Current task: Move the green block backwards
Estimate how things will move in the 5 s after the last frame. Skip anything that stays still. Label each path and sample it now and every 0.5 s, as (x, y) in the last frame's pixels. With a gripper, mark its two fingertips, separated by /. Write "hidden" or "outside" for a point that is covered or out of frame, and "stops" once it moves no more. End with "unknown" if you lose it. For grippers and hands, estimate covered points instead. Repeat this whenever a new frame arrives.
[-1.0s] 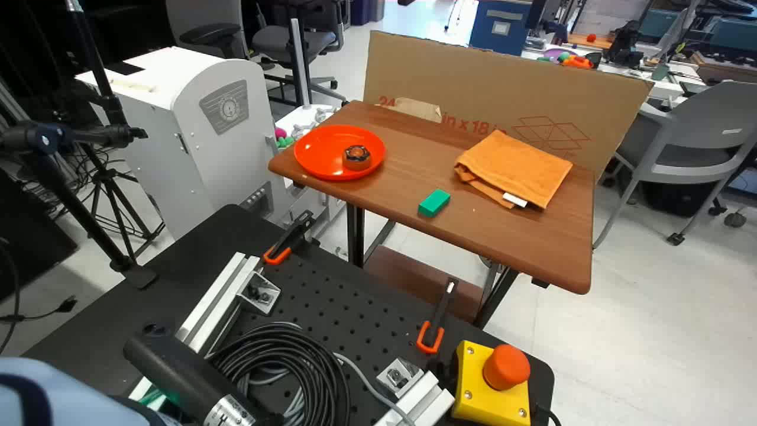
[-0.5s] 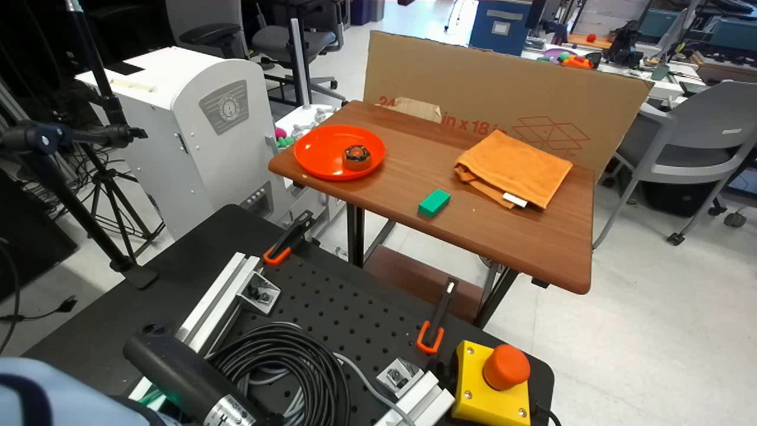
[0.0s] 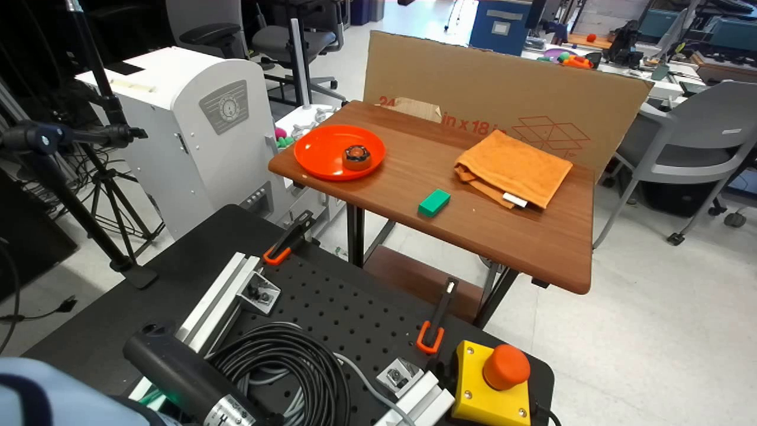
green block: (434, 204) (434, 204) (434, 204) (434, 204) (434, 204) (434, 204) (434, 199) (432, 170) (432, 120) (435, 122) (434, 142)
gripper: (529, 25)/(414, 6) (525, 34)/(414, 15) (493, 108)/(418, 90) (465, 174)/(412, 156) (467, 195)/(421, 177) (460, 208)/(417, 191) (446, 209)/(425, 201) (445, 178)/(427, 172) (442, 114)/(425, 110) (447, 126)/(431, 122) (445, 142)/(428, 139)

